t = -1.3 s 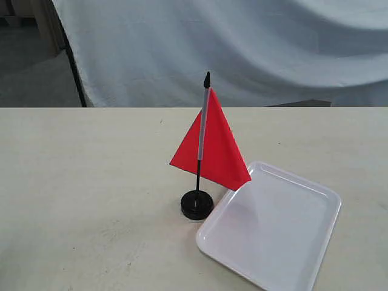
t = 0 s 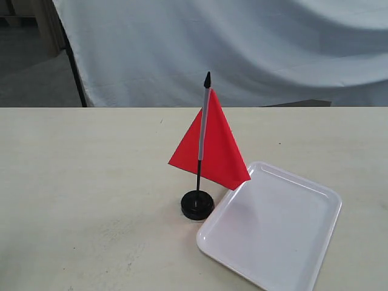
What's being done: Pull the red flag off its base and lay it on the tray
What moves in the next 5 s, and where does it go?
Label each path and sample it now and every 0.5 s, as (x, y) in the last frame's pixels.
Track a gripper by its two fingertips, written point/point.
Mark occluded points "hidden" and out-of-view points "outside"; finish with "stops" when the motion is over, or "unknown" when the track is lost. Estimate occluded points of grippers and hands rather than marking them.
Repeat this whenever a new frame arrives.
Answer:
red flag on a pole: (209, 144) (209, 144) (209, 144) (206, 133) (244, 75) (260, 170) (256, 221) stops
robot's right gripper: outside (378, 115)/(378, 115) (213, 189)/(213, 189) (176, 174)/(208, 153) (231, 102)/(233, 100) (328, 142)/(327, 139) (310, 207)/(300, 195) (335, 181)/(333, 175) outside outside outside

